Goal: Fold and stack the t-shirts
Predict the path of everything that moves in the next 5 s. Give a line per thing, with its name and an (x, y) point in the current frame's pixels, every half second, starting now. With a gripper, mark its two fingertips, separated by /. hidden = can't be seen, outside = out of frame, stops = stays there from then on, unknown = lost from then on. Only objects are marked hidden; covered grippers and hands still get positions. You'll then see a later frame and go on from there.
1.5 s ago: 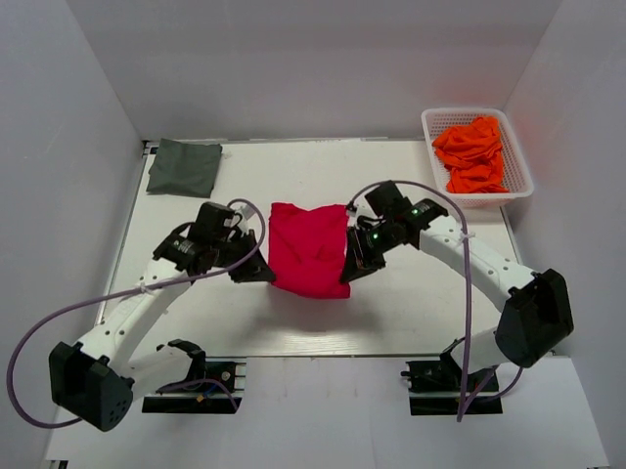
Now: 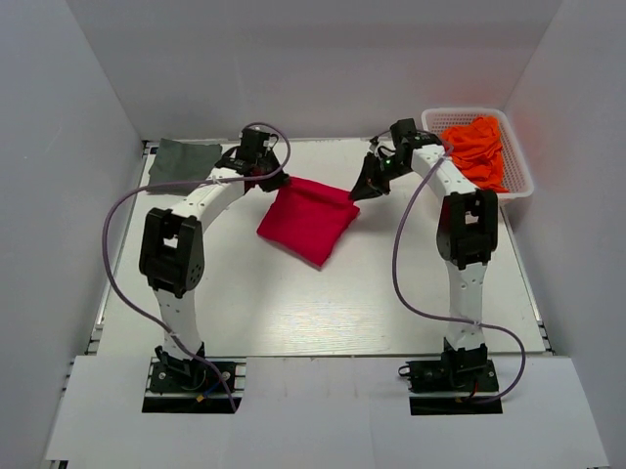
red t-shirt: (308, 221) (308, 221) (308, 221) (311, 221) (291, 206) (254, 182) (214, 148) (205, 140) (194, 146) (185, 154) (183, 159)
robot's left gripper: (286, 182)/(287, 182) (279, 193)/(304, 186) (272, 214)/(294, 213) (286, 216)/(294, 216) (281, 209)/(281, 209) (236, 167)/(237, 167) (203, 131)/(204, 131) (194, 125)/(195, 126) (177, 129)/(178, 129) (147, 140)/(176, 138) (146, 141)/(175, 137)
robot's right gripper: (349, 198)/(351, 199) (355, 187)/(375, 196) (360, 213)/(382, 221) (362, 216)/(383, 223) (365, 215)/(388, 222) (369, 206)/(392, 213) (372, 201)/(396, 208) (371, 196)/(395, 204) (368, 199)/(391, 208) stops

